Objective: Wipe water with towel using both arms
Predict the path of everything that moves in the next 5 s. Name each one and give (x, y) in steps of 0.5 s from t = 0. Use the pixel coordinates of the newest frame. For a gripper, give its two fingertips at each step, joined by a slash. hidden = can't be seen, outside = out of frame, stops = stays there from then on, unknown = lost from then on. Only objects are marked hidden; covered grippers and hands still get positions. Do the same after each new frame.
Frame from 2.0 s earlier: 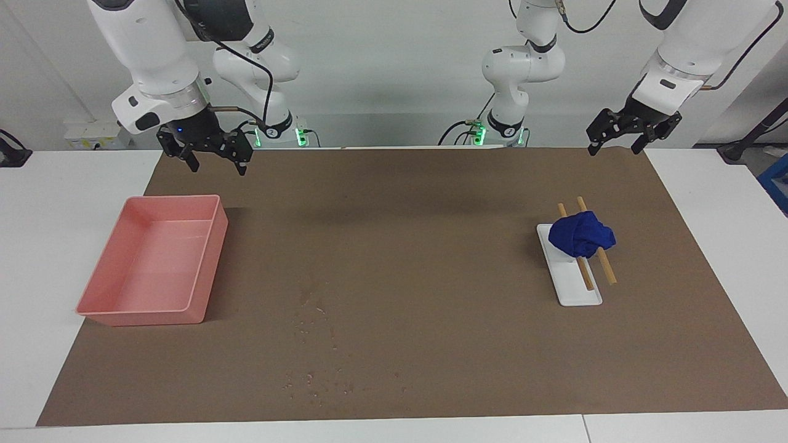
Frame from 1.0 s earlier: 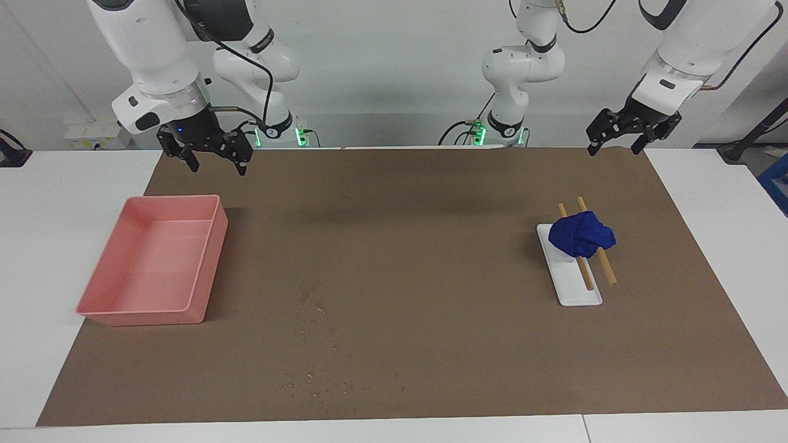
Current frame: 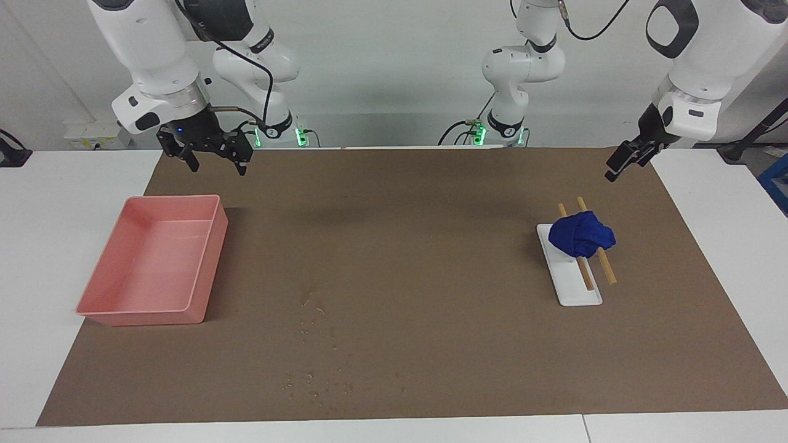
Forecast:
blue towel: (581, 234) (581, 234) (581, 234) (580, 235) (580, 236) (581, 239) (578, 239) (566, 234) (523, 228) (486, 207) (439, 187)
robot's left gripper: (613, 178)/(641, 163) (612, 216)/(618, 191) (608, 234)/(595, 207) (603, 244)/(589, 217) (603, 246)/(589, 221) (594, 243)/(587, 231) (585, 238)/(582, 231) (570, 232)/(568, 226) (526, 225)/(524, 219) (490, 203)/(487, 197) (442, 183)/(439, 177)
robot's right gripper: (198, 169)/(242, 172) (198, 169)/(242, 172) (198, 169)/(242, 172) (198, 169)/(242, 172) (198, 169)/(242, 172) (198, 169)/(242, 172) (198, 169)/(242, 172) (198, 169)/(242, 172) (198, 169)/(242, 172) (230, 164)/(267, 172) (312, 164)/(332, 182)

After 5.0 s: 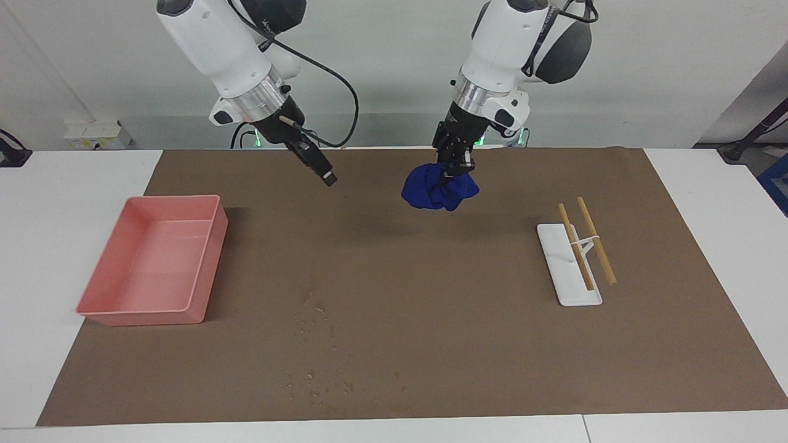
blue towel: (440, 187) (425, 181) (417, 180) (414, 181) (411, 184) (388, 211) (347, 292) (316, 343) (311, 350) (319, 336) (321, 304)
robot's left gripper: (444, 184)/(441, 178) (427, 177)/(424, 171) (419, 174)/(415, 169) (414, 174)/(411, 169) (415, 175)/(411, 170) (442, 189)/(425, 165) (530, 214)/(509, 184) (579, 210)/(573, 179) (593, 195)/(610, 171) (610, 170)/(643, 156) (609, 166)/(644, 154)
robot's right gripper: (309, 164)/(330, 182) (360, 167)/(375, 190) (383, 170)/(396, 192) (392, 177)/(398, 188) (394, 180)/(397, 186) (375, 203)/(376, 208) (336, 295)/(337, 301) (286, 349)/(287, 354) (298, 347)/(300, 352) (307, 331)/(309, 336) (310, 298)/(314, 302)

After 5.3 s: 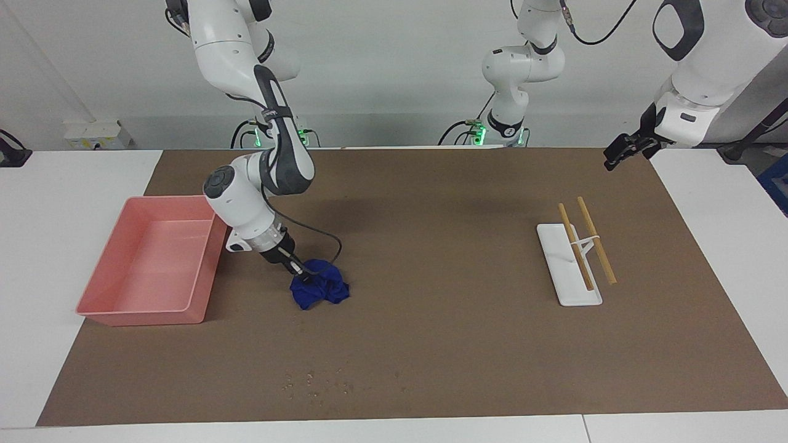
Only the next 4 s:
blue towel: (319, 283) (303, 272) (274, 228) (184, 212) (160, 228) (169, 236) (177, 240) stops
robot's right gripper: (305, 279)/(308, 283) (282, 267)/(286, 271) (256, 223)/(260, 226) (164, 203)/(169, 206) (140, 224)/(146, 226) (143, 221)/(165, 226) (162, 190)/(202, 194) (183, 166)/(227, 172) (170, 163)/(213, 170)

